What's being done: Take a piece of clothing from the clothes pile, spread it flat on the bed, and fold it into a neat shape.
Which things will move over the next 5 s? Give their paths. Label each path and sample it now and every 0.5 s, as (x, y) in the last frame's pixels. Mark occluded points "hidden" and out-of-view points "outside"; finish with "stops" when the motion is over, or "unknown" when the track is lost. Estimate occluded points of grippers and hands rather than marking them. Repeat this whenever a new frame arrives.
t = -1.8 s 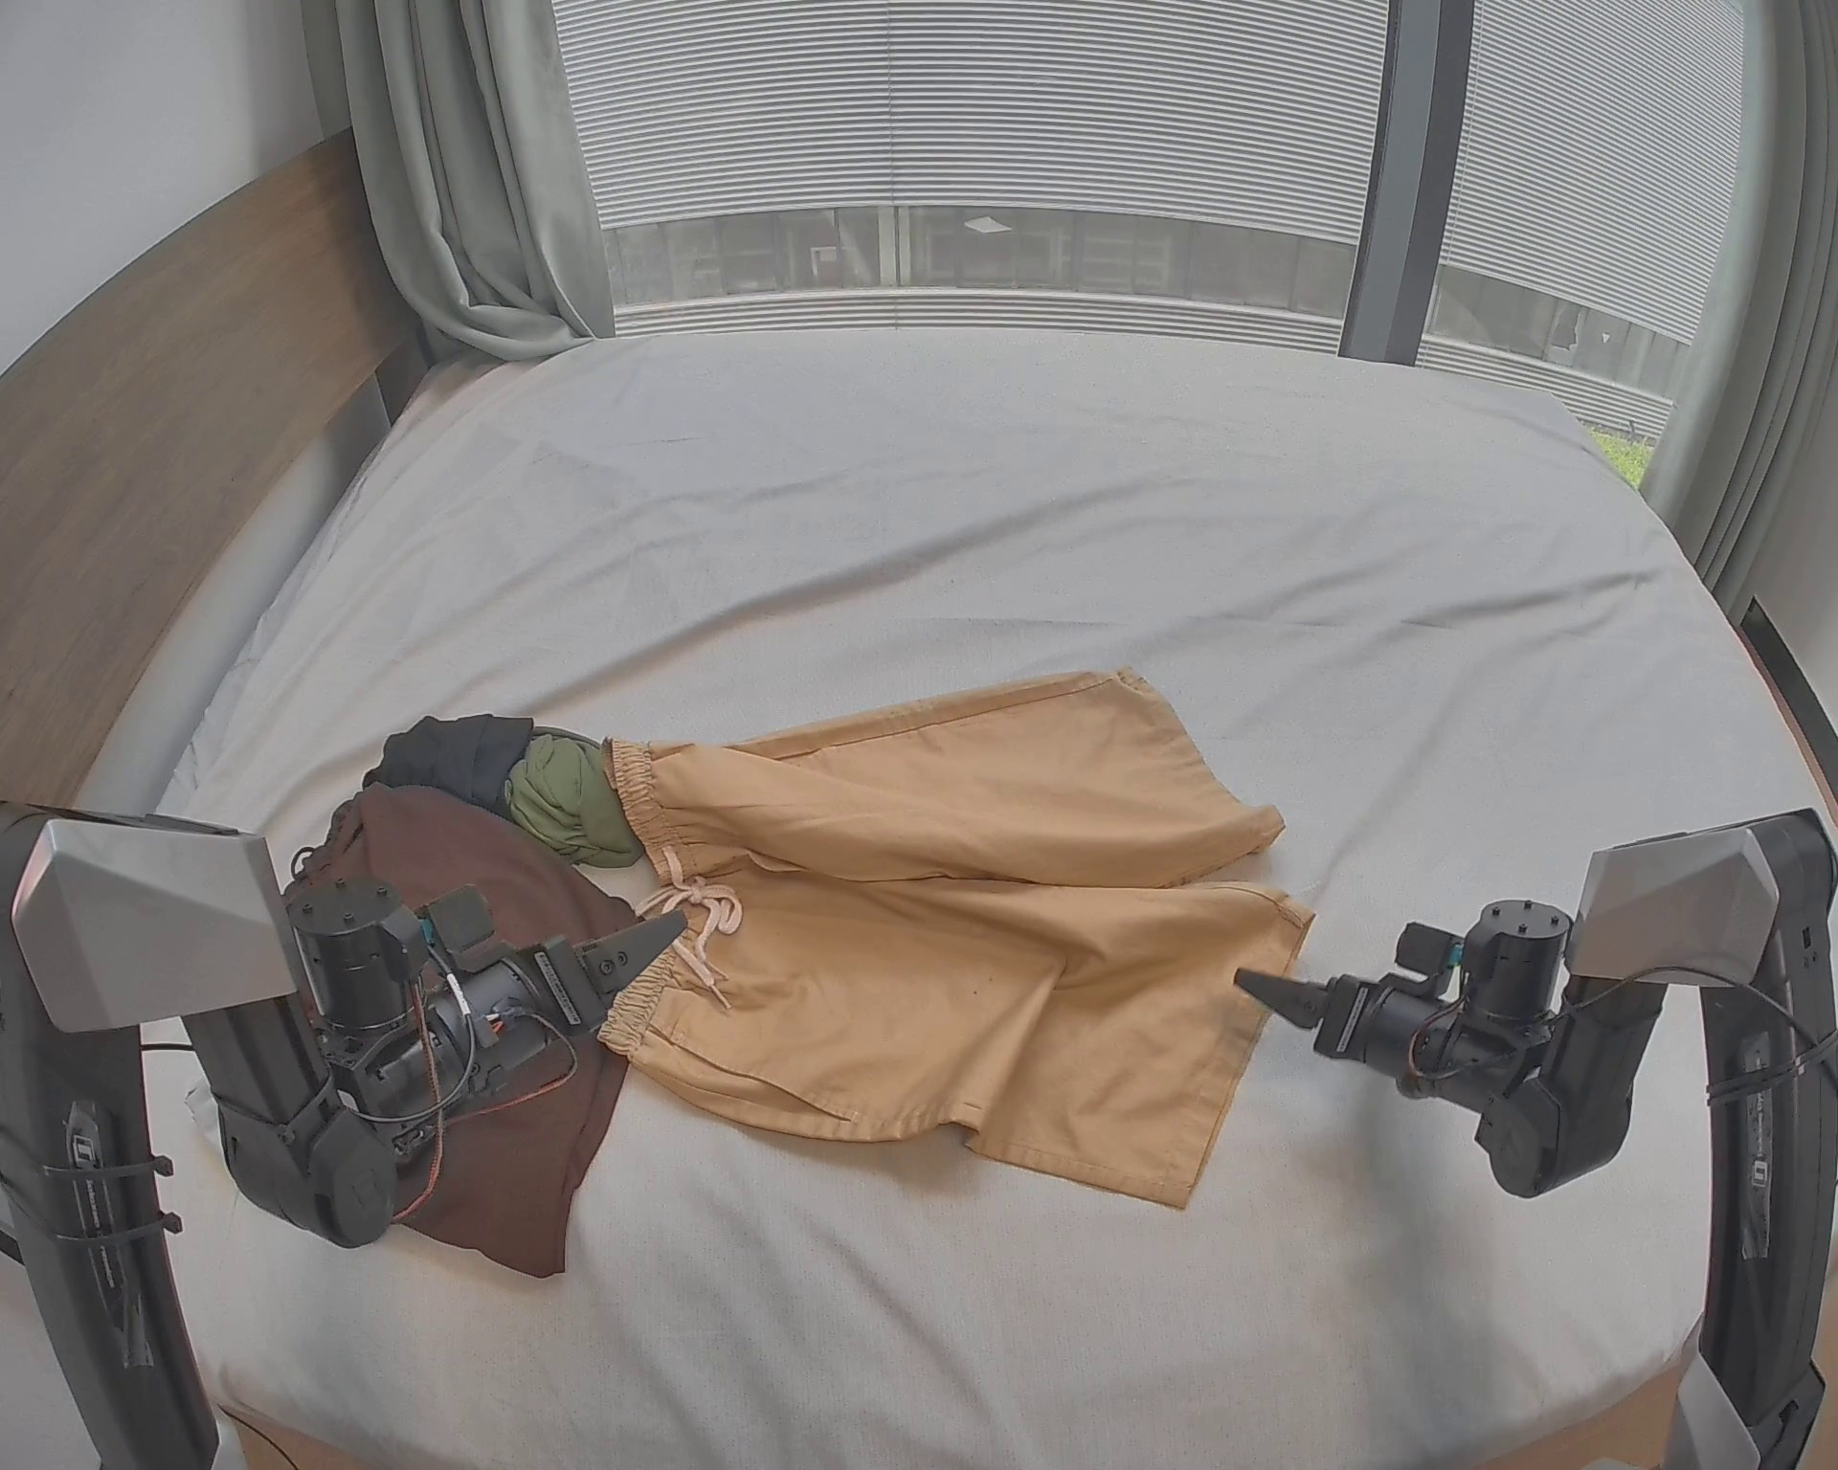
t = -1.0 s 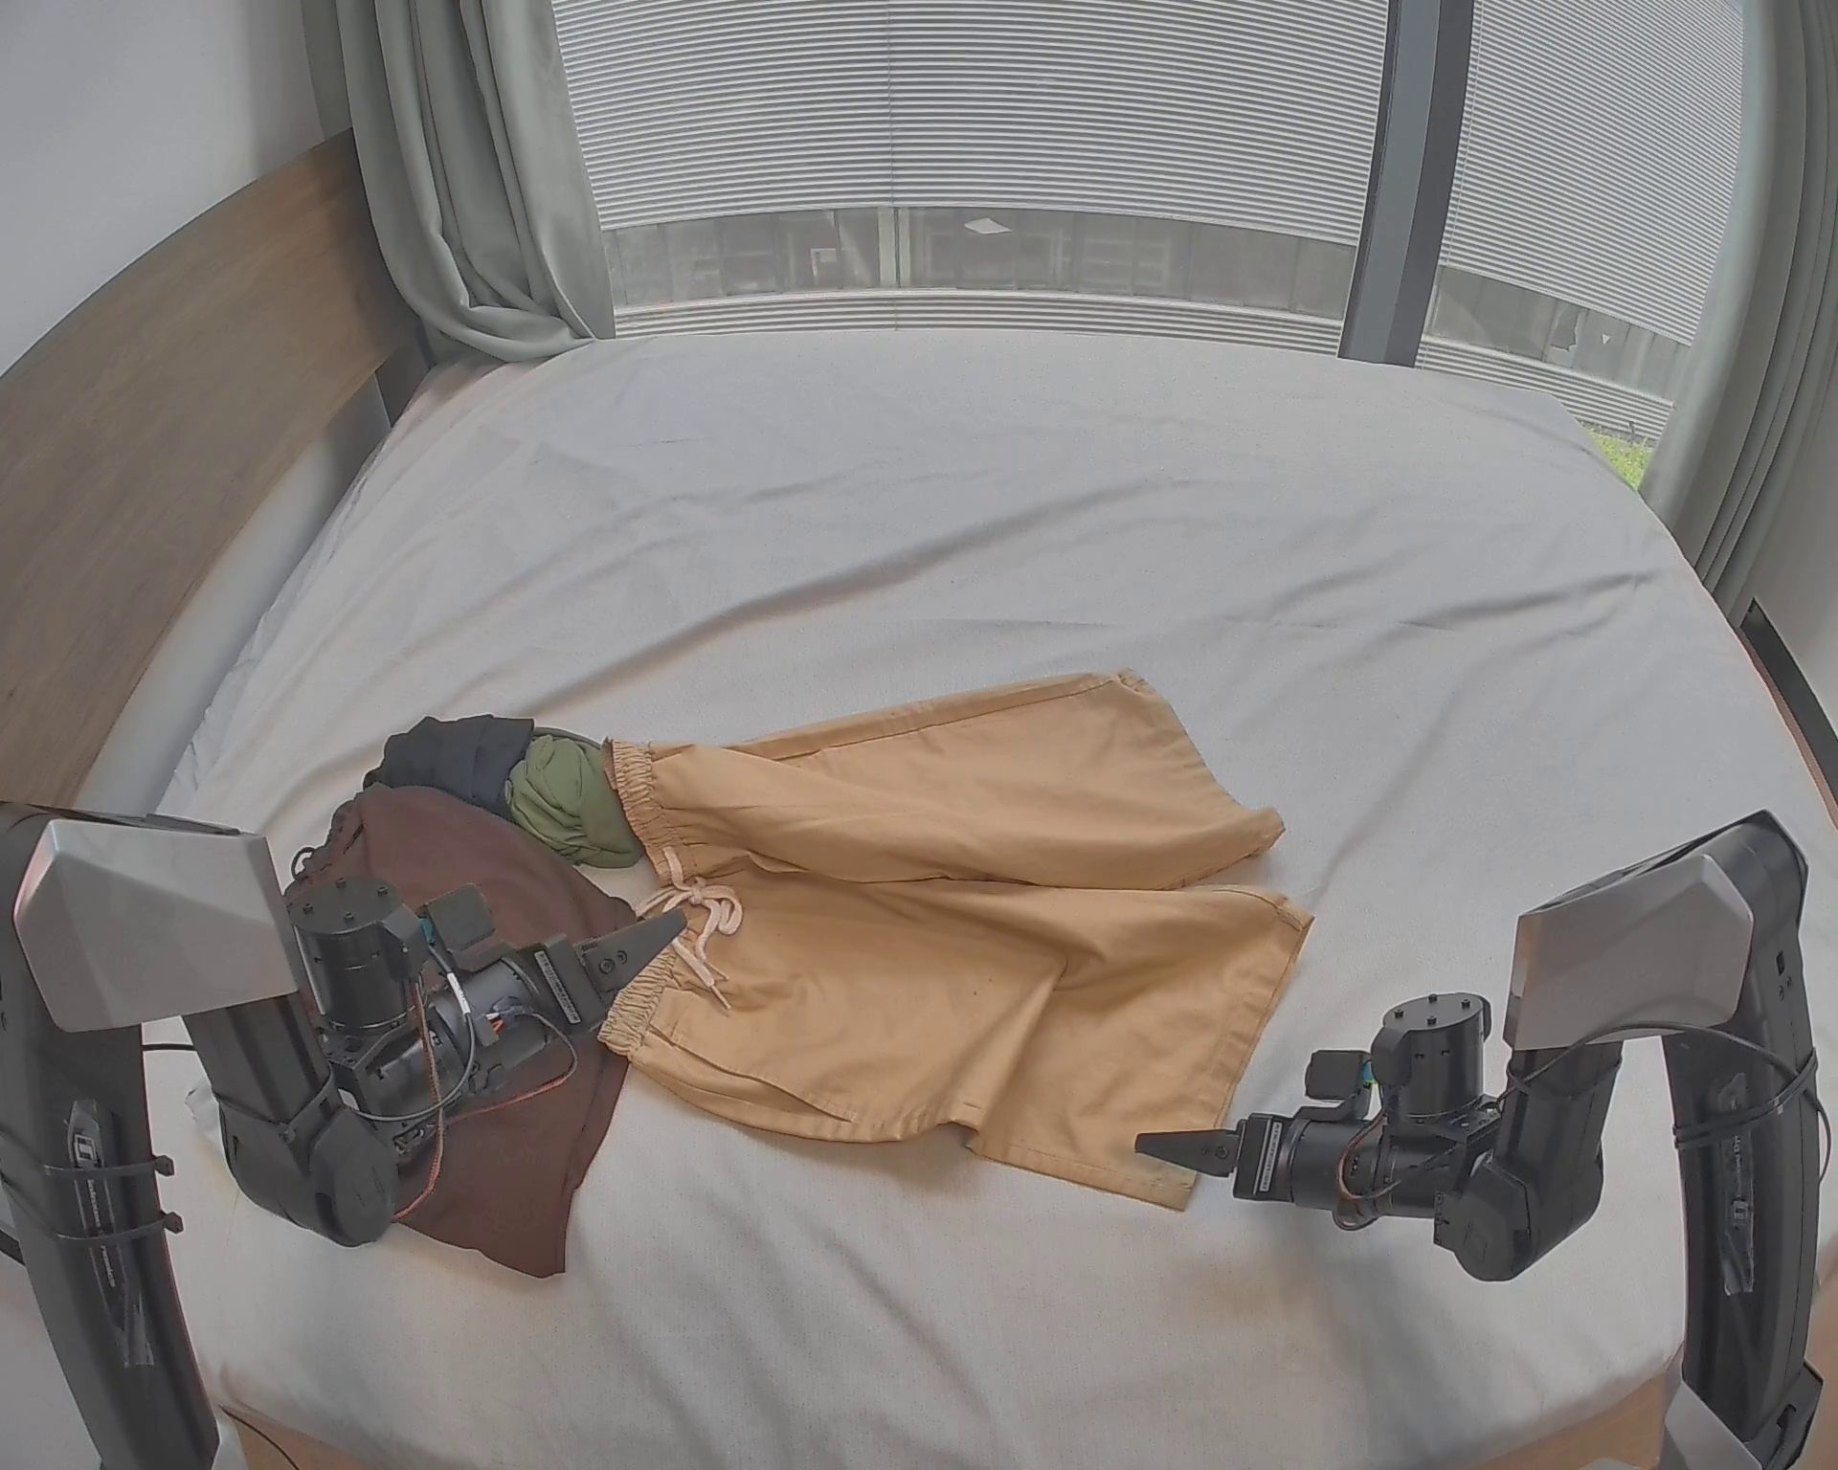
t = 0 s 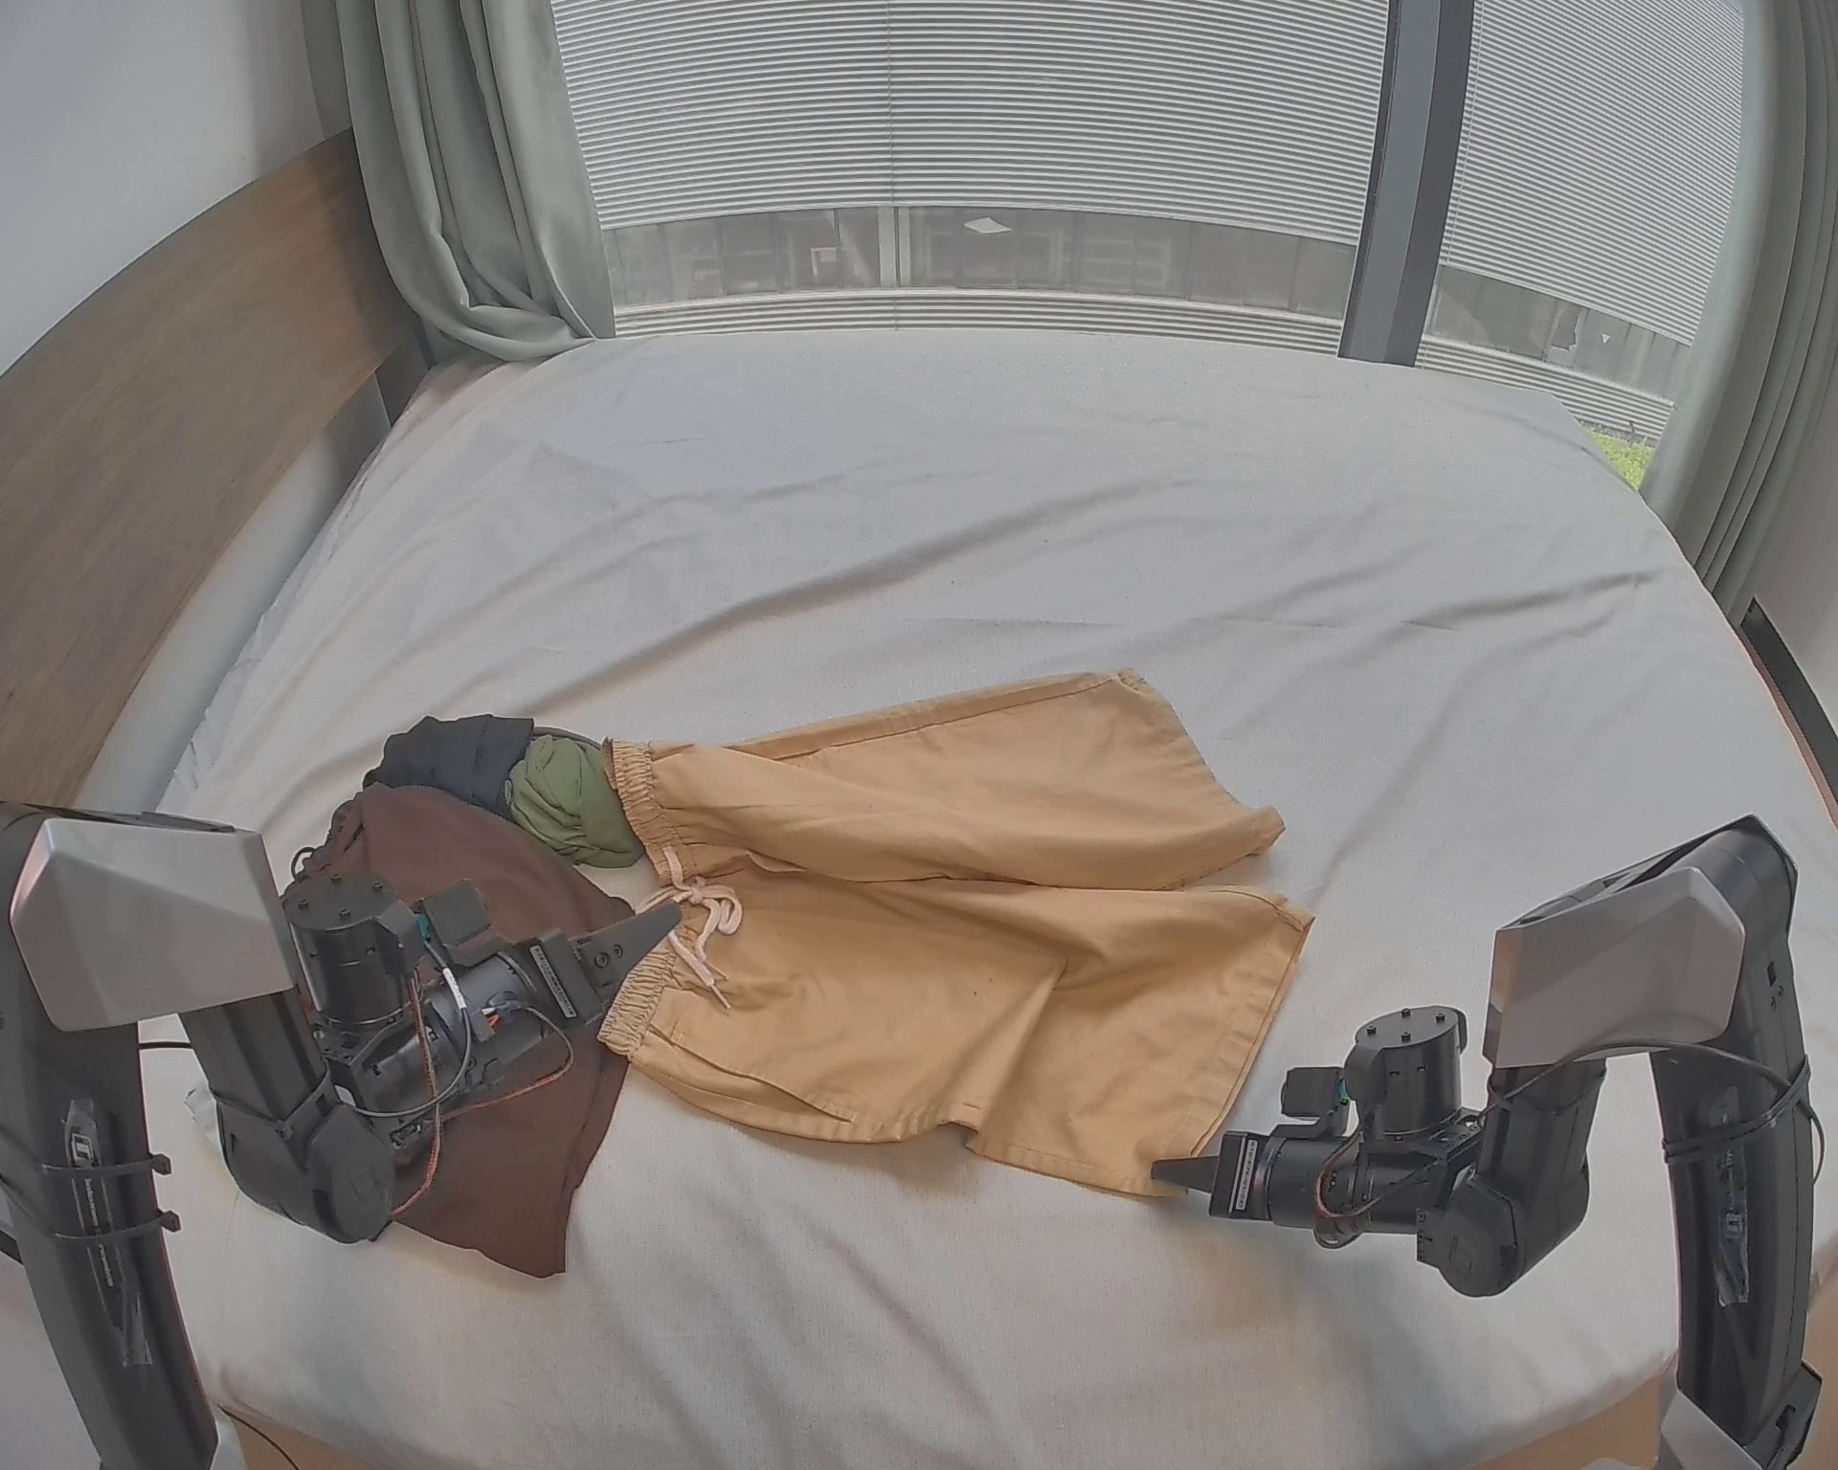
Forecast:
tan drawstring shorts: (965, 933) (965, 933) (965, 933) (965, 933) (967, 947) (969, 960) (971, 973) (971, 999) (962, 1008) stops
robot's left gripper: (604, 938) (602, 979) (615, 1026) (622, 1029) (623, 1031) (615, 1046) (587, 1122) (562, 1180) (550, 1199) stops
robot's right gripper: (1186, 1167) (1198, 1162) (1200, 1158) (1199, 1157) (1205, 1163) (1305, 1158) (1329, 1206) (1341, 1240) stops

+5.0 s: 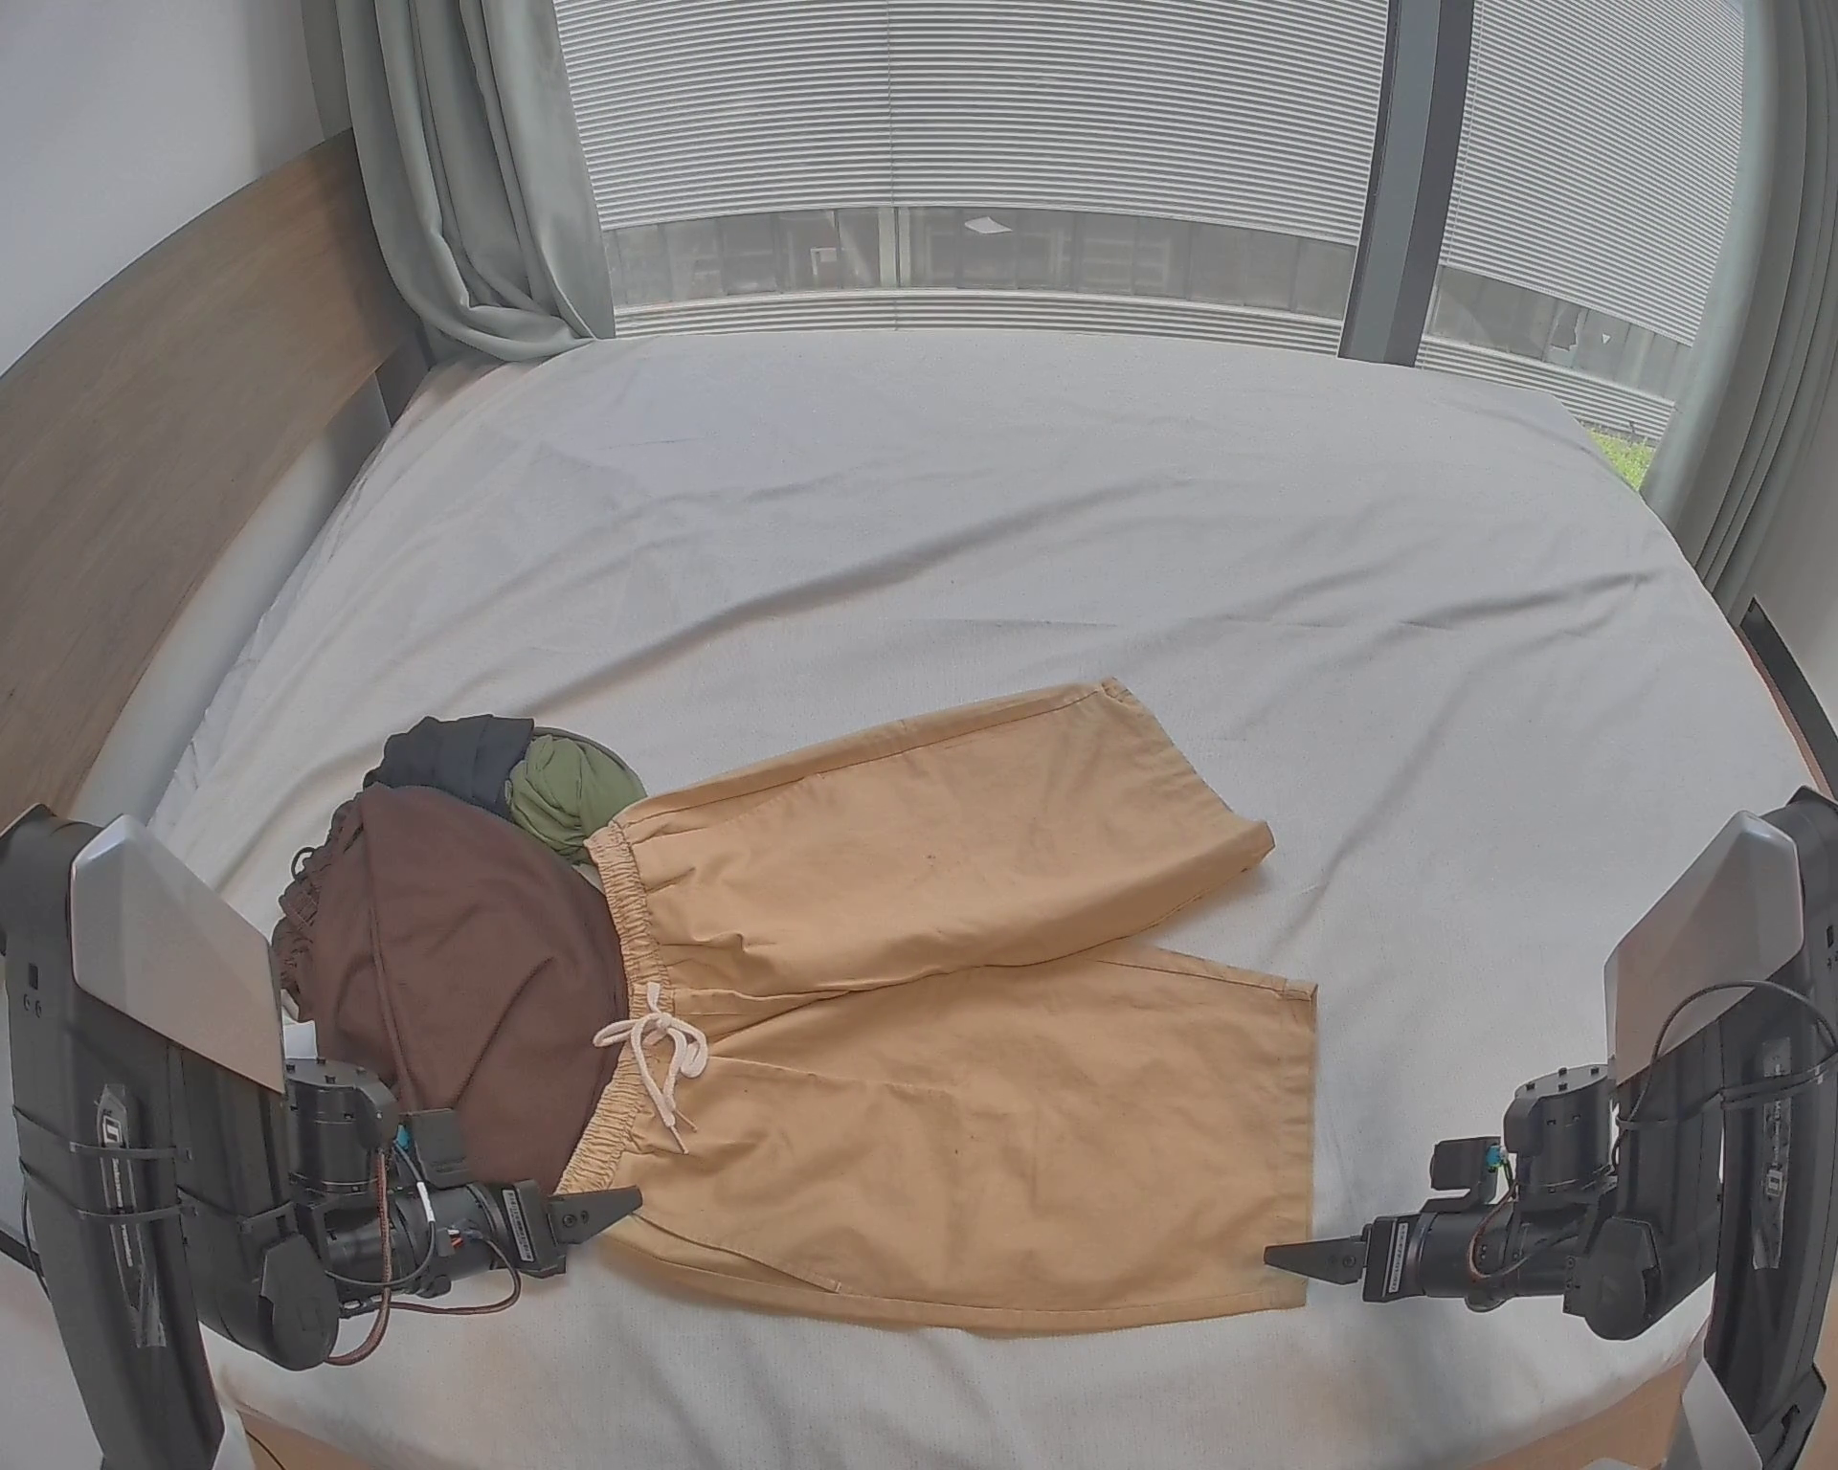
tan drawstring shorts: (962, 1019) (962, 1019) (962, 1019) (962, 1019) (962, 1019) (962, 1019) (961, 1025) (959, 1032) (959, 1023) (957, 985) (960, 943)
robot's left gripper: (558, 1201) (577, 1195) (580, 1198) (580, 1199) (582, 1199) (582, 1200) (576, 1216) (565, 1239) (579, 1240) (585, 1098) (579, 1035)
robot's right gripper: (1341, 1246) (1341, 1248) (1334, 1255) (1307, 1272) (1301, 1275) (1302, 1275) (1329, 1273) (1334, 1275) (1344, 1226) (1350, 1110) (1341, 1002)

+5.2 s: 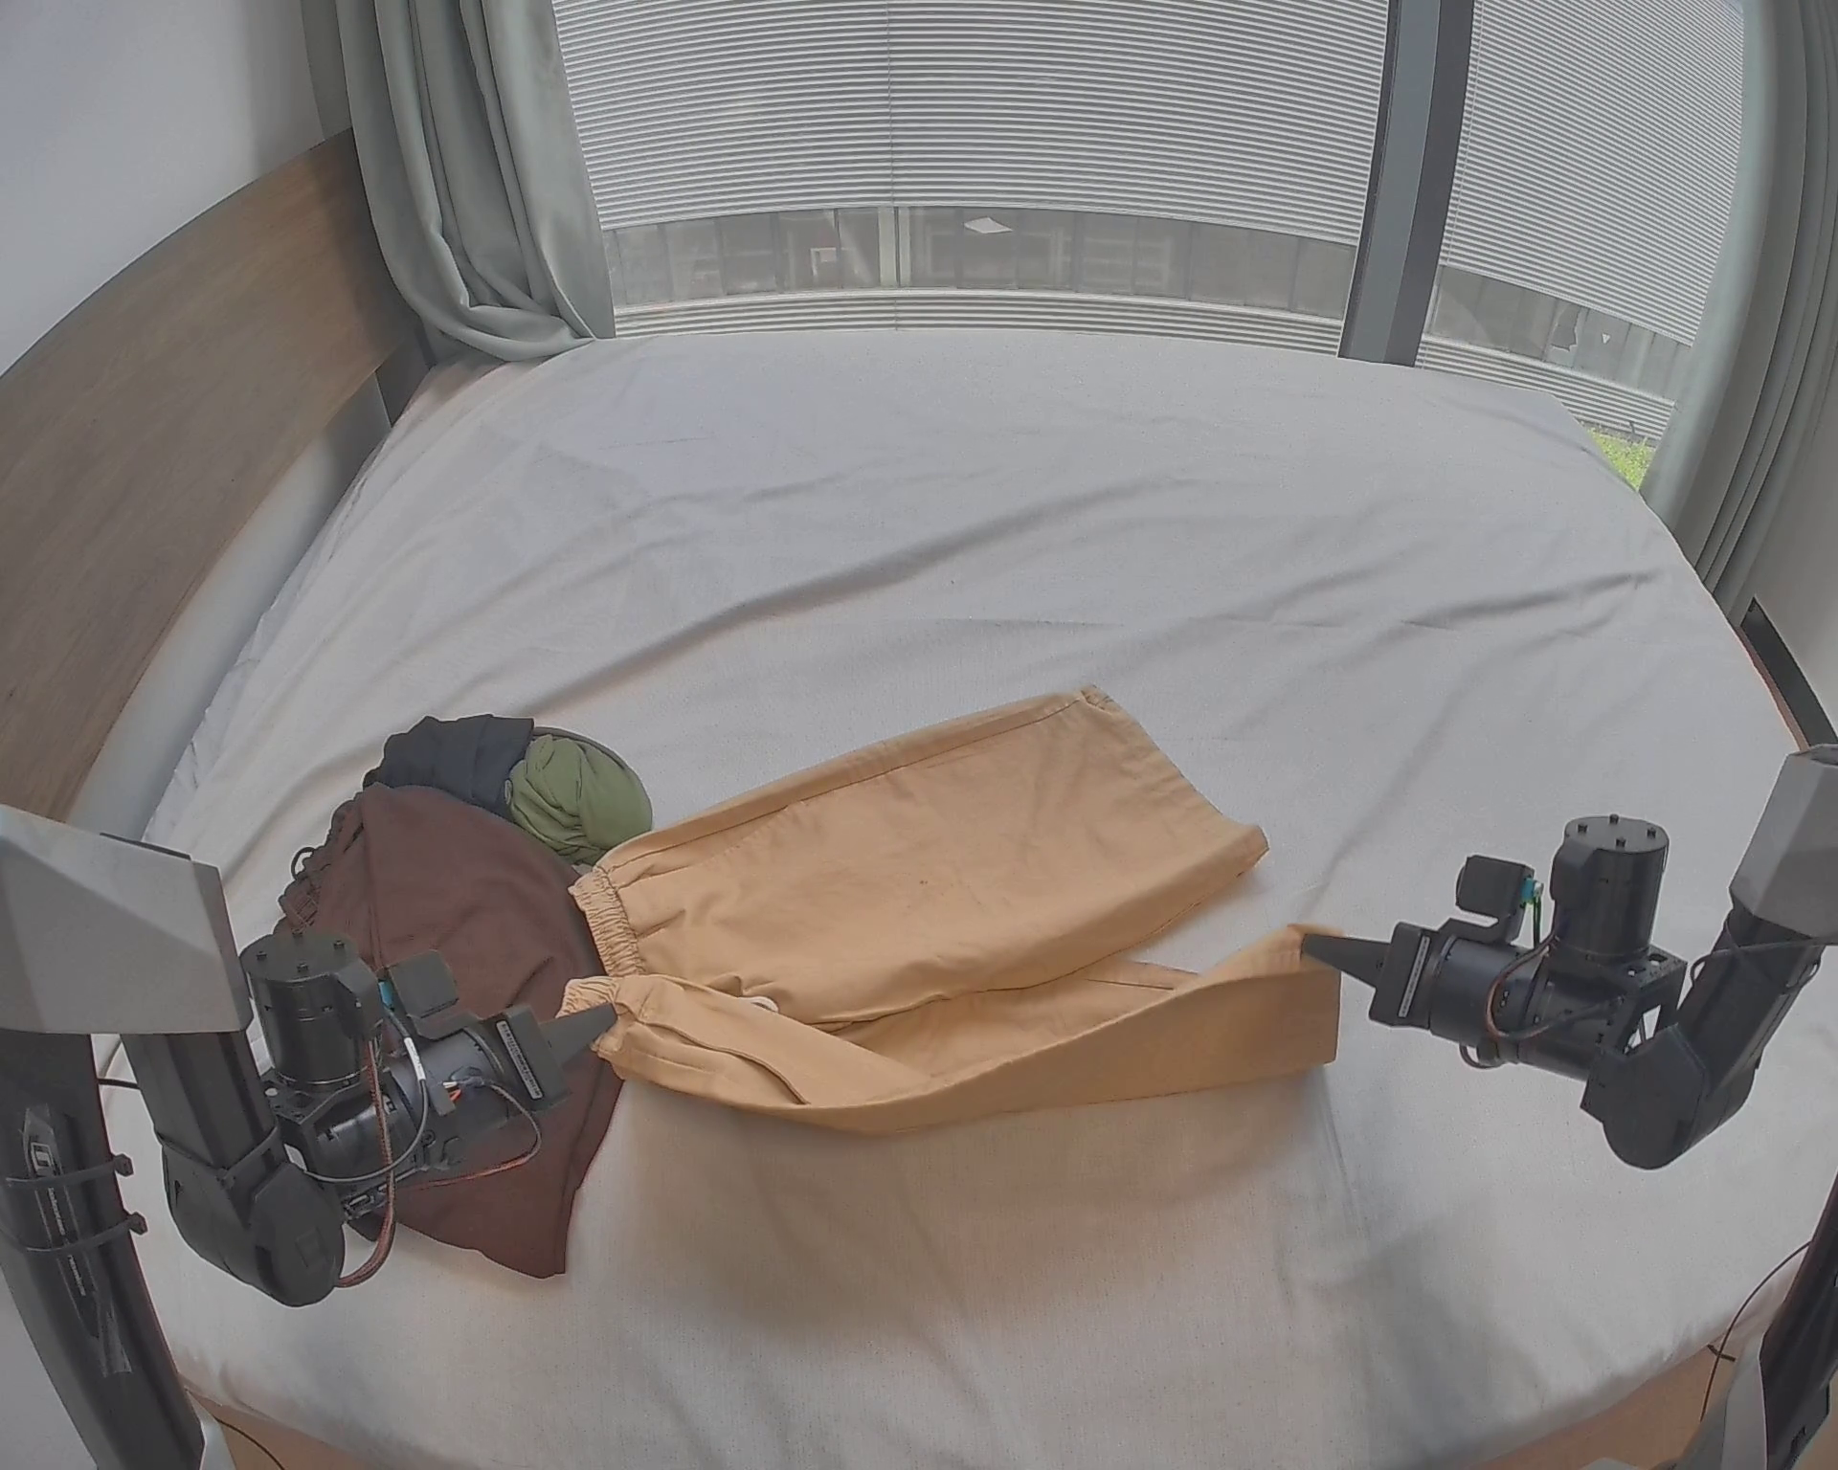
tan drawstring shorts: (962, 930) (964, 913) (966, 896) (968, 879) (963, 869) (957, 860) (953, 860) (950, 863) (948, 870) (937, 874) (930, 876)
robot's left gripper: (578, 1024) (577, 1004) (576, 991) (572, 965) (564, 942) (563, 933) (563, 917) (562, 923) (562, 924) (533, 877) (565, 886)
robot's right gripper: (1342, 950) (1341, 819) (1331, 753) (1307, 698) (1266, 665) (1244, 632) (1226, 640) (1209, 644) (1205, 647) (1206, 634) (1213, 719)

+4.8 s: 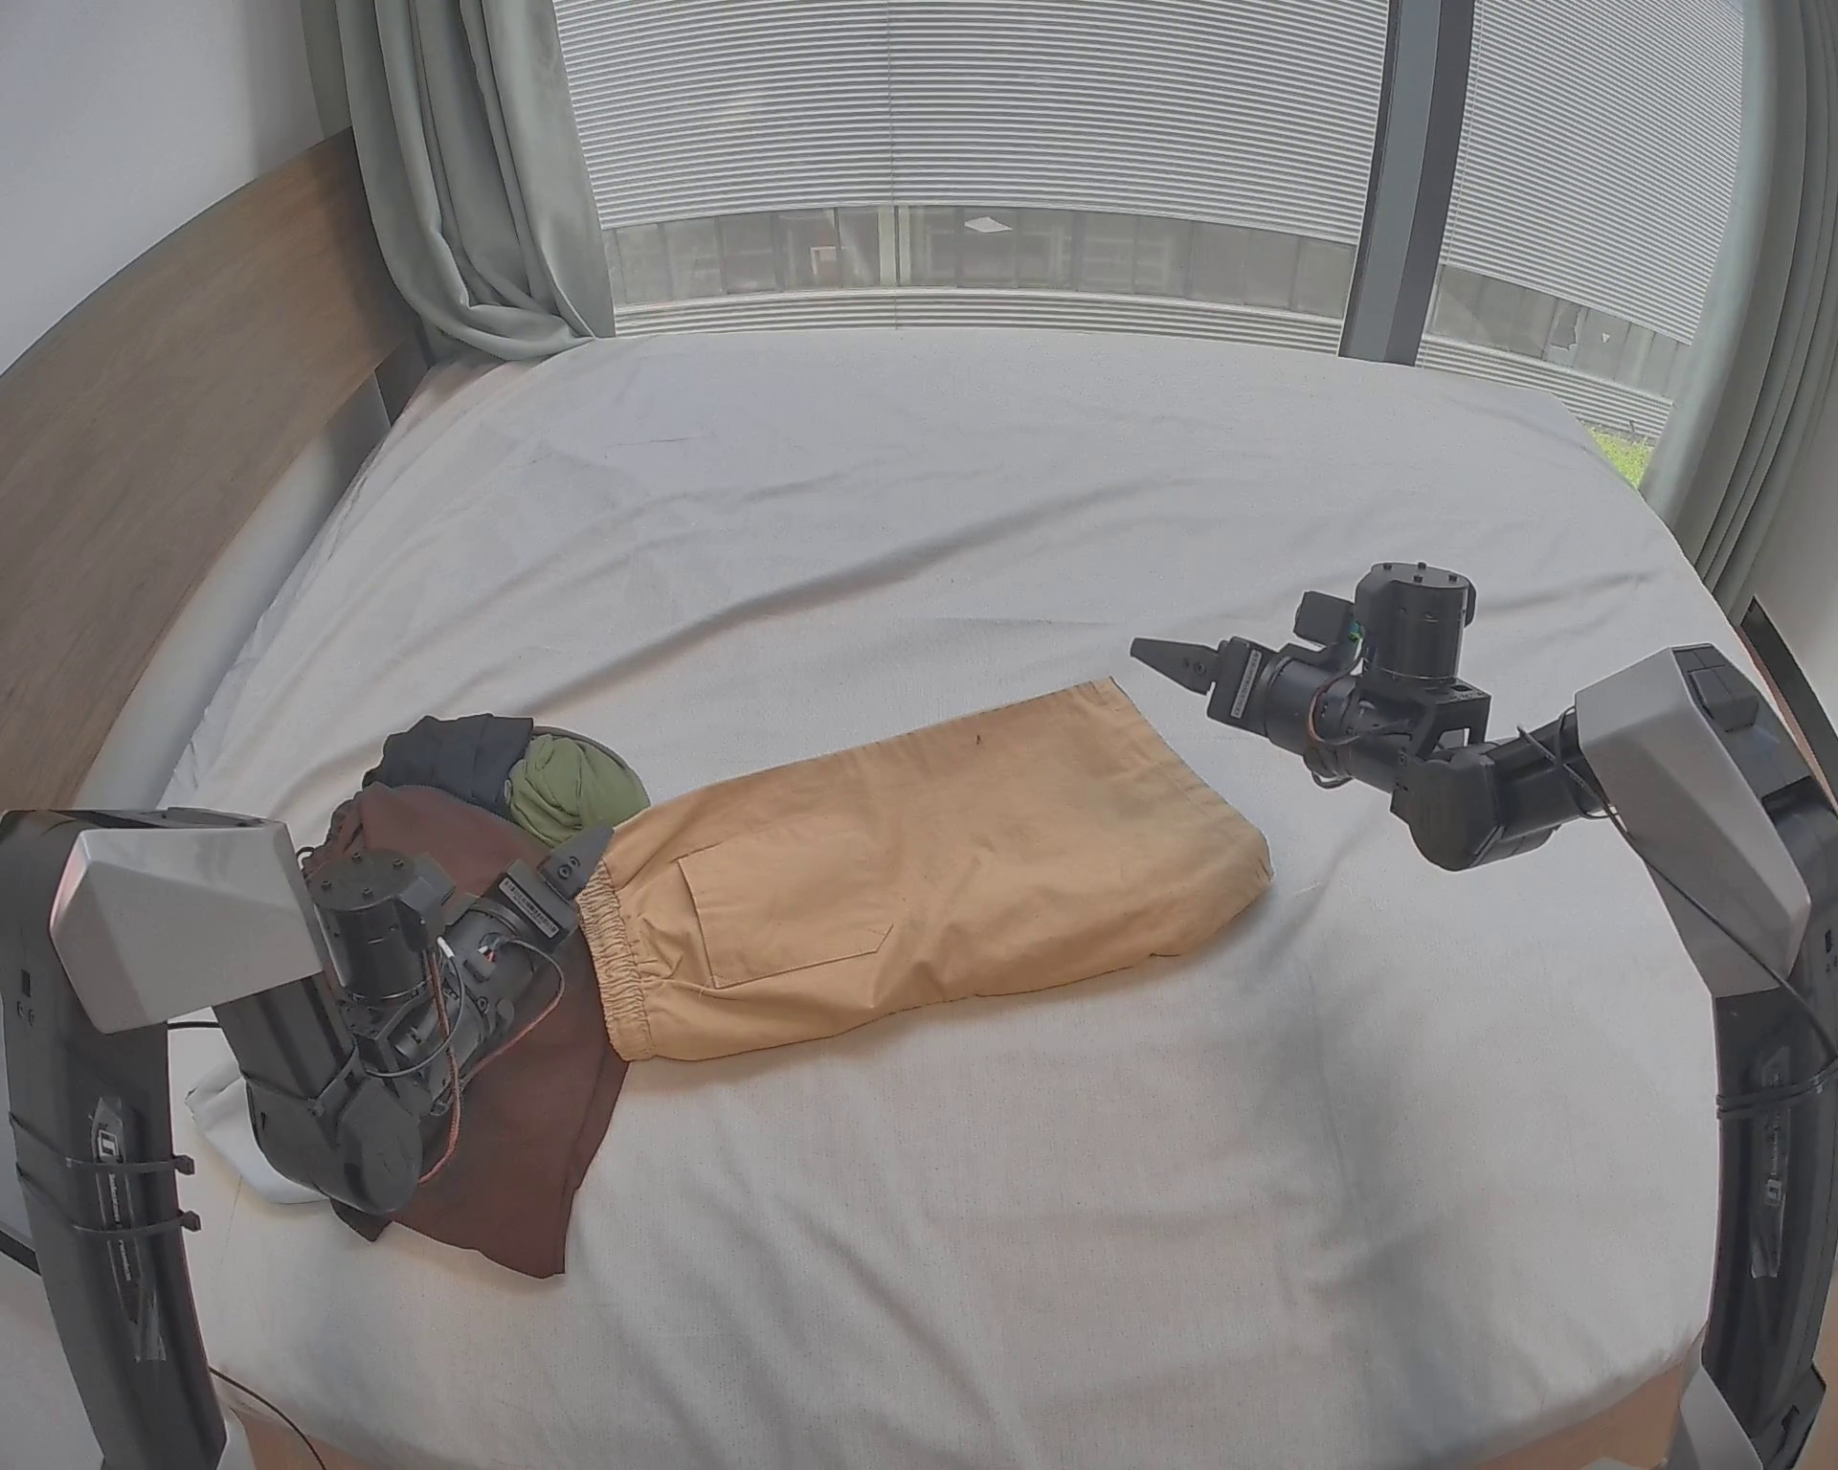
tan drawstring shorts: (930, 876) (930, 876) (930, 876) (930, 876) (930, 876) (930, 876) (930, 876) (930, 876) (940, 883) (981, 922) (1035, 976)
robot's left gripper: (551, 883) (584, 892) (586, 908) stops
robot's right gripper: (1205, 667) (1235, 760) (1231, 862) (1217, 907) (1209, 930) (1172, 938) (1130, 921) (1129, 923) (1138, 932) (1197, 976) (1252, 1069)

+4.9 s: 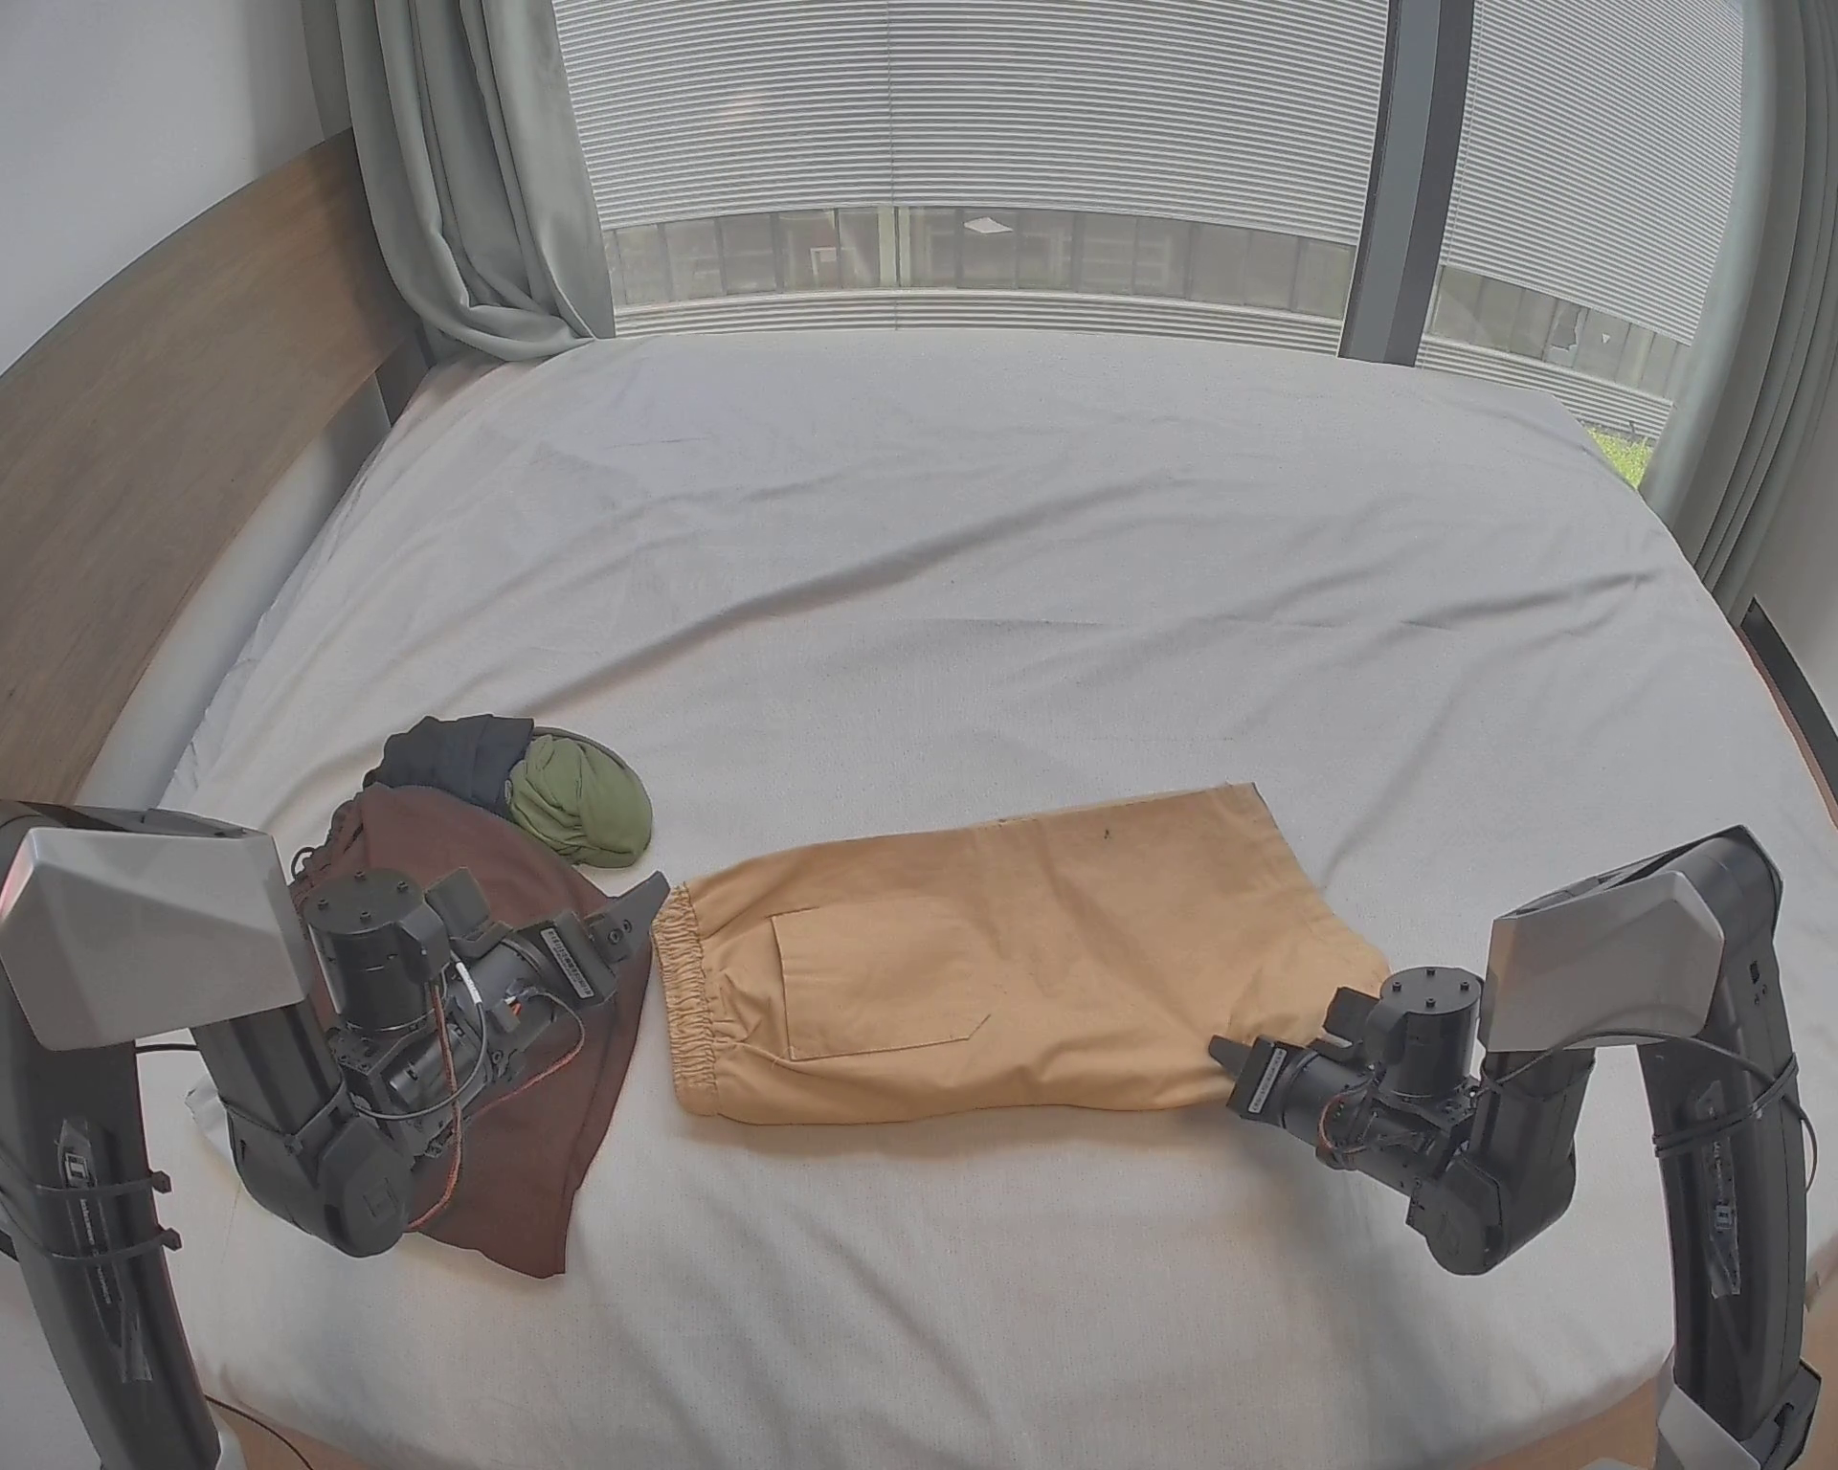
tan drawstring shorts: (1022, 962) (1085, 1031) (1097, 1047) (1097, 1048) (1097, 1048) (1097, 1048) (1097, 1048) (1096, 1047) (1094, 1046) (1092, 1045) (1065, 1038)
robot's left gripper: (585, 916) (580, 920) (601, 958) (648, 985) (670, 1036) (703, 1084) (739, 1087) (767, 1073) (800, 1064) (792, 1057) (768, 1028)
robot's right gripper: (1239, 1048) (1308, 1141) (1319, 1148) (1340, 1165) (1332, 1180) (1282, 1081) (1293, 1068) (1288, 1074) stops

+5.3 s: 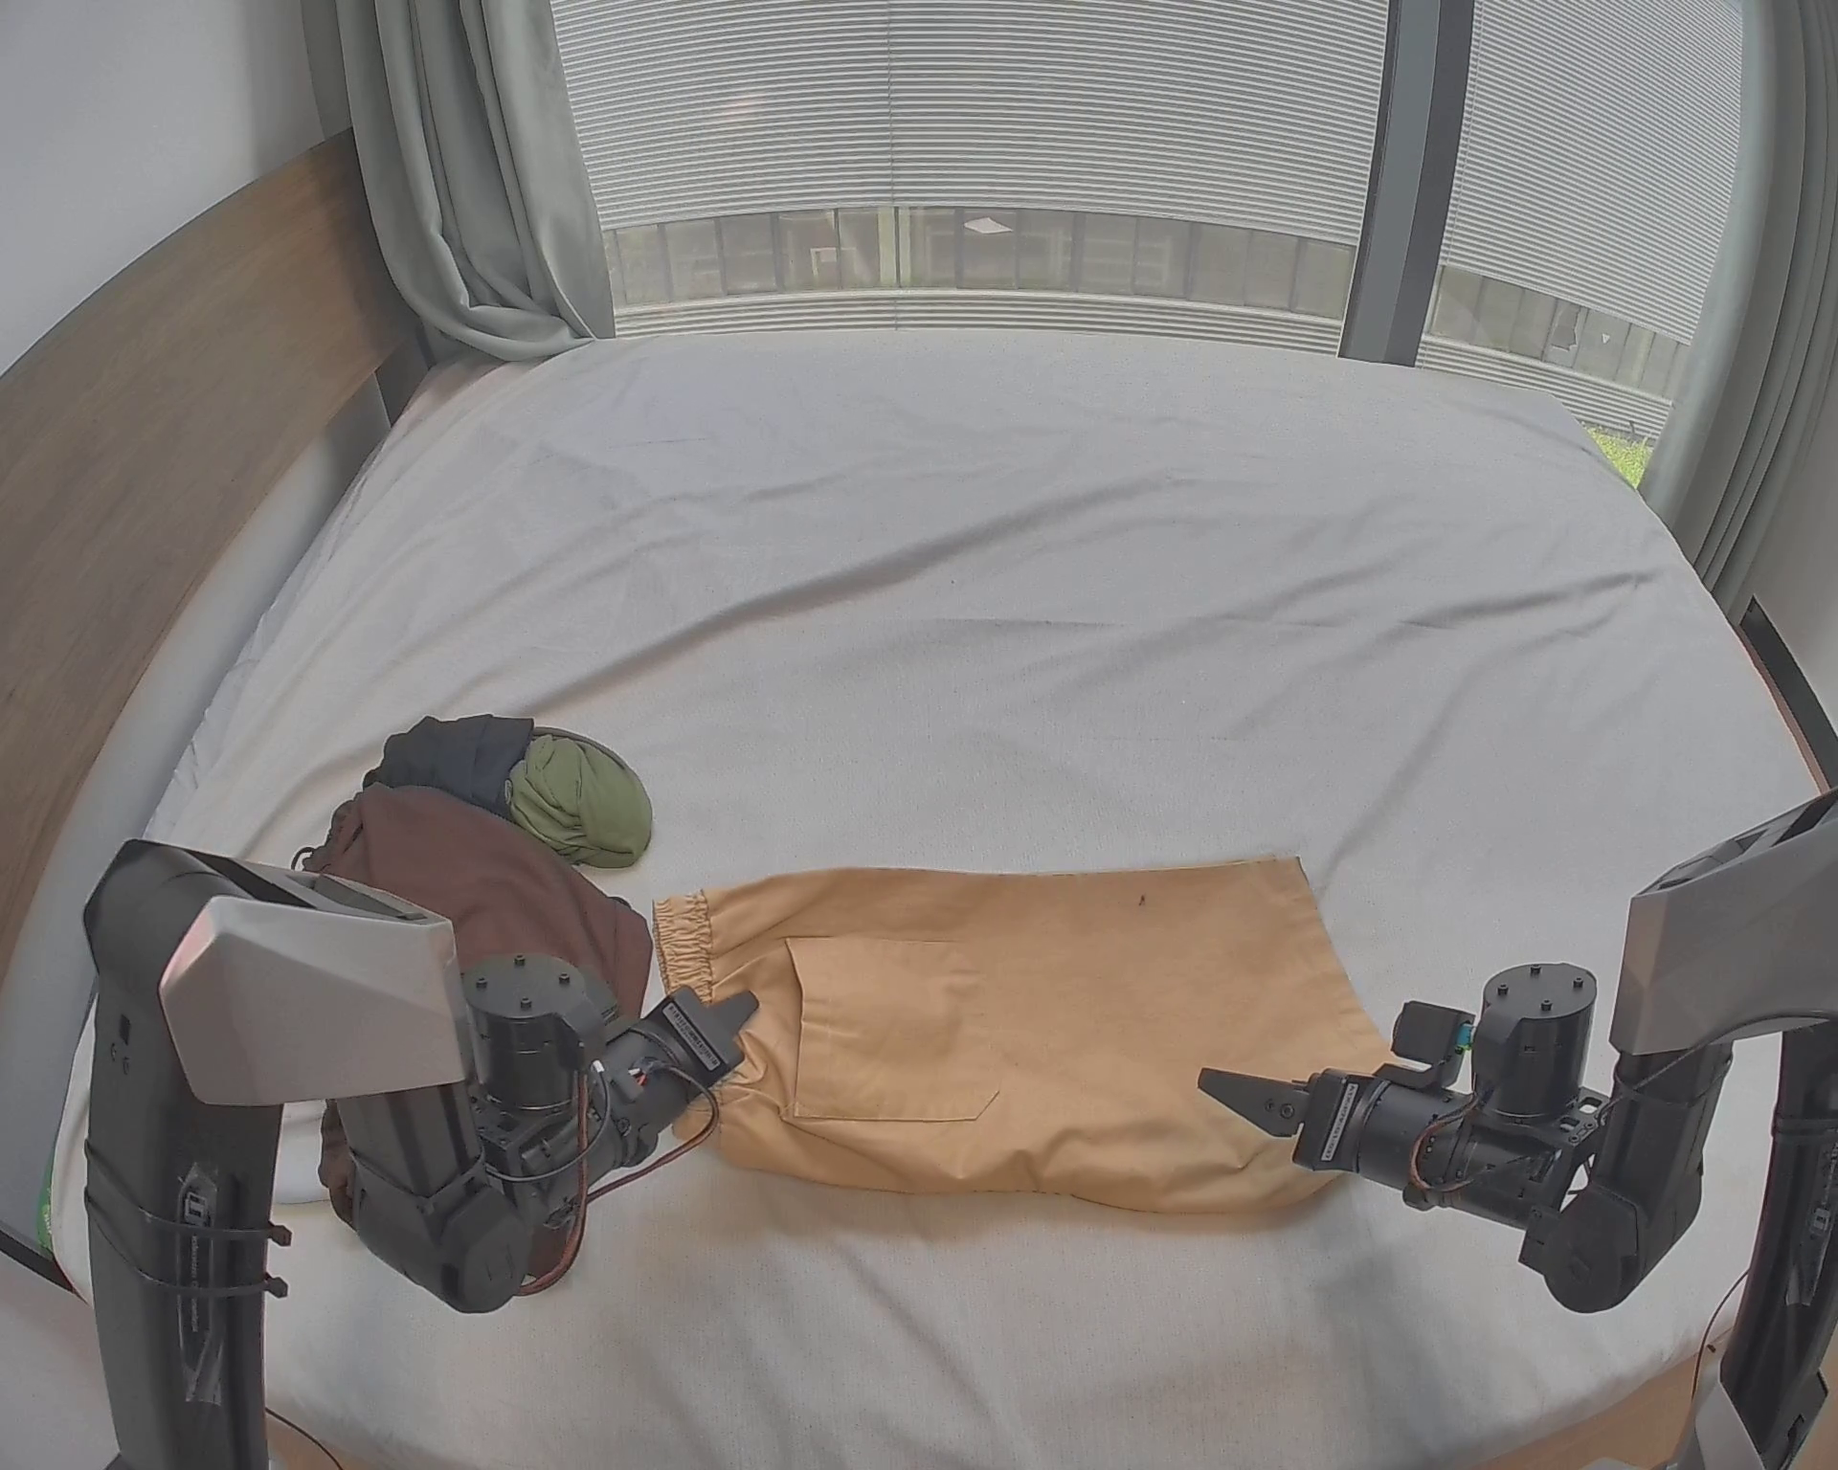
tan drawstring shorts: (1045, 1034) (1006, 1046) (966, 1058) (955, 1064) (991, 1062) (1034, 1061) (1071, 1060) (1086, 1061) (1100, 1062) stops
robot's left gripper: (726, 1015) (649, 1036) (610, 1040) (649, 1045) (736, 995) (840, 978) (948, 966) (1027, 977) (1093, 995) (1135, 992) (1150, 988)
robot's right gripper: (1282, 1087) (1278, 1097) (1276, 1105) (1276, 1104) (1279, 1098) (1302, 1068) (1354, 1005) (1376, 981) (1382, 974) stops

